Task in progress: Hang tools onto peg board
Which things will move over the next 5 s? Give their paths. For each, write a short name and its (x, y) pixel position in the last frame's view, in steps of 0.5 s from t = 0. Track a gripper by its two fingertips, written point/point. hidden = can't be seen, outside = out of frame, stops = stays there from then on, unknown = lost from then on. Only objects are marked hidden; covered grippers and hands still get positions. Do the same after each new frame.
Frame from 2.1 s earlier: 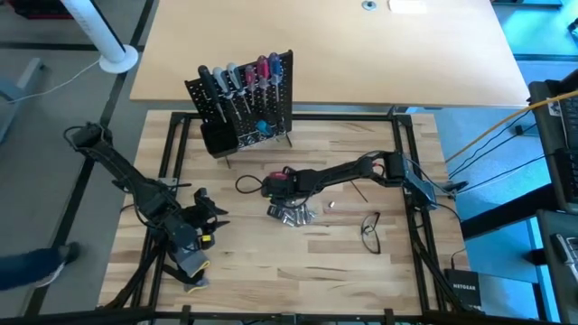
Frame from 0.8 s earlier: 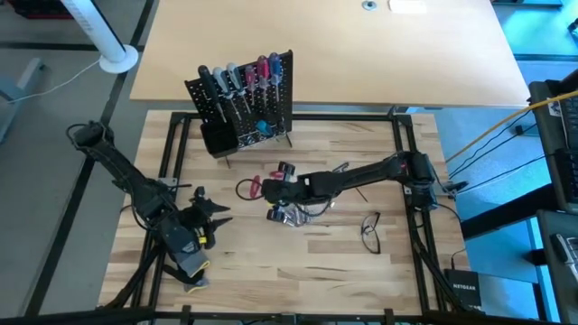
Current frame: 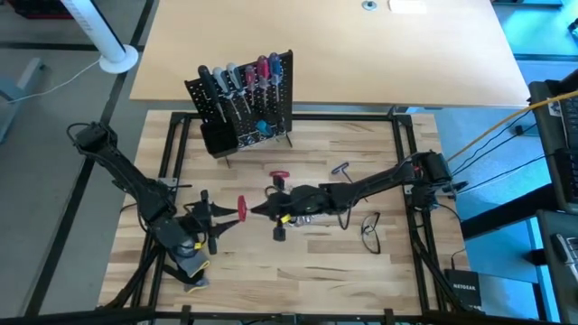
large red T-handle hex key: (243, 209) (252, 214) (253, 217) (253, 217) (249, 218) (246, 218) (251, 218) (252, 213) (251, 213) (253, 210) (259, 182)
robot's left gripper: (238, 212)/(239, 220) (245, 201)/(247, 208) (255, 210)/(255, 219) (262, 214)/(261, 223) (261, 218)/(261, 219) (253, 219)/(253, 220) (257, 219)/(256, 219) (257, 214)/(257, 214) (257, 213)/(257, 213) (255, 209)/(255, 216) (230, 211)/(229, 220)
robot's right gripper: (251, 209)/(251, 209) (258, 215)/(258, 215) (257, 218)/(257, 218) (257, 218)/(257, 218) (257, 219)/(257, 218) (264, 229)/(262, 221) (260, 222)/(265, 207) (252, 221)/(259, 207) (251, 214)/(253, 209) (254, 210)/(256, 207) (254, 185)/(257, 181)

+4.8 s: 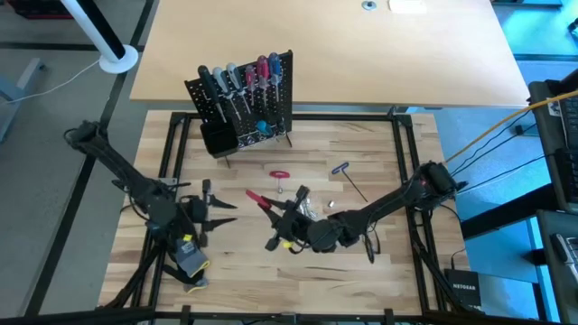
large red T-handle hex key: (258, 200) (259, 155) (258, 138) (258, 137) (258, 136) (258, 135) (259, 138) stops
robot's right gripper: (259, 200)/(261, 196) (258, 155)/(260, 152) (259, 136)/(261, 133) (257, 134)/(260, 131) (257, 129)/(259, 126) (259, 134)/(261, 131) (261, 136)/(264, 132) (258, 141)/(264, 133) (267, 174)/(271, 163) (281, 179)/(285, 167) (285, 183)/(288, 172)

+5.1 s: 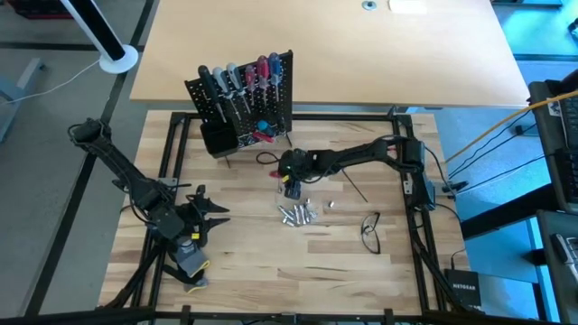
small red T-handle hex key: (280, 178) (278, 178) (276, 178) (274, 168) (276, 162) (277, 161) (277, 161) (277, 160) (276, 159) (266, 183) (261, 217)
robot's right gripper: (285, 182)/(288, 171) (283, 181)/(285, 171) (283, 178)/(284, 173) (279, 172)/(280, 170) (278, 171)/(278, 168) (290, 169)/(294, 160) (285, 169)/(290, 161) (272, 160)/(279, 154) (275, 164)/(282, 158) (266, 191)/(271, 183) (262, 220)/(264, 210)

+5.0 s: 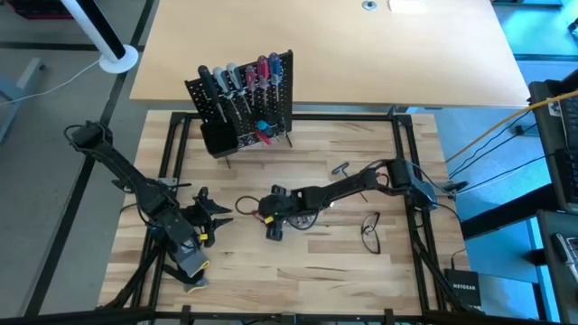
small red T-handle hex key: (261, 217) (258, 215) (257, 219) (255, 224) (253, 227) (250, 224) (251, 225) (253, 228) (252, 228) (250, 226) (250, 224)
robot's left gripper: (232, 212)/(233, 218) (233, 210)/(234, 217) (234, 208)/(235, 215) (234, 209)/(235, 216) (236, 218)/(235, 226) (244, 225)/(243, 232) (249, 217)/(249, 223) (247, 222)/(247, 228) stops
robot's right gripper: (262, 220)/(264, 210) (266, 222)/(268, 212) (264, 222)/(266, 215) (264, 222)/(265, 218) (259, 229)/(259, 225) (256, 227)/(257, 223) (256, 226)/(256, 224) (258, 230)/(259, 226) (260, 226)/(258, 215) (259, 225)/(258, 222) (258, 222)/(257, 222)

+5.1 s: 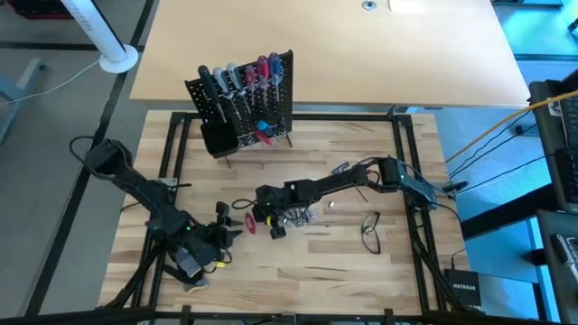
small red T-handle hex key: (250, 223) (245, 218) (253, 216) (260, 213) (259, 208) (259, 218) (262, 232) (260, 240) (258, 246) stops
robot's left gripper: (243, 224)/(243, 230) (235, 217)/(236, 224) (234, 214)/(236, 221) (237, 217)/(238, 224) (239, 217)/(240, 225) (243, 216)/(244, 225) (259, 217)/(258, 231) (260, 227)/(256, 241) (259, 232)/(254, 246) (260, 238)/(255, 249) (258, 242)/(257, 245)
robot's right gripper: (257, 222)/(257, 221) (252, 216)/(252, 216) (266, 220)/(266, 220) (266, 209)/(266, 208) (264, 207)/(264, 207) (263, 215)/(263, 215) (267, 232)/(266, 231) (266, 245)/(266, 245) (263, 245)/(263, 245) stops

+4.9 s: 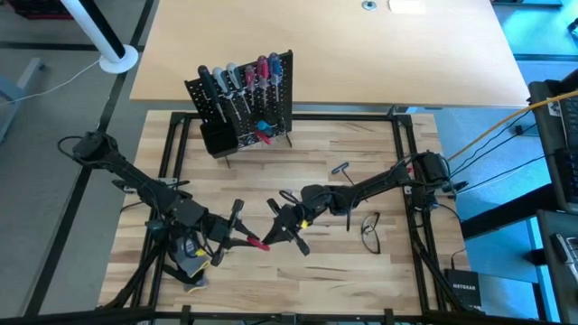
small red T-handle hex key: (258, 244) (249, 239) (244, 224) (245, 216) (246, 215) (245, 215) (245, 215) (245, 209) (243, 173) (245, 155) (251, 136)
robot's left gripper: (258, 242)/(257, 245) (252, 242)/(251, 245) (243, 220)/(242, 223) (244, 212)/(244, 216) (244, 213)/(244, 216) (244, 214)/(243, 217) (245, 211)/(244, 215) (245, 205)/(245, 214) (223, 194)/(222, 206) (217, 197)/(216, 208) (217, 195)/(217, 205)
robot's right gripper: (261, 243)/(261, 243) (270, 245)/(265, 237) (282, 206)/(284, 193) (271, 214)/(273, 200) (254, 223)/(255, 209) (247, 221)/(248, 213) (247, 215)/(248, 212) (247, 209)/(248, 206) (246, 178)/(248, 175) (249, 147)/(251, 144) (253, 135)/(255, 133)

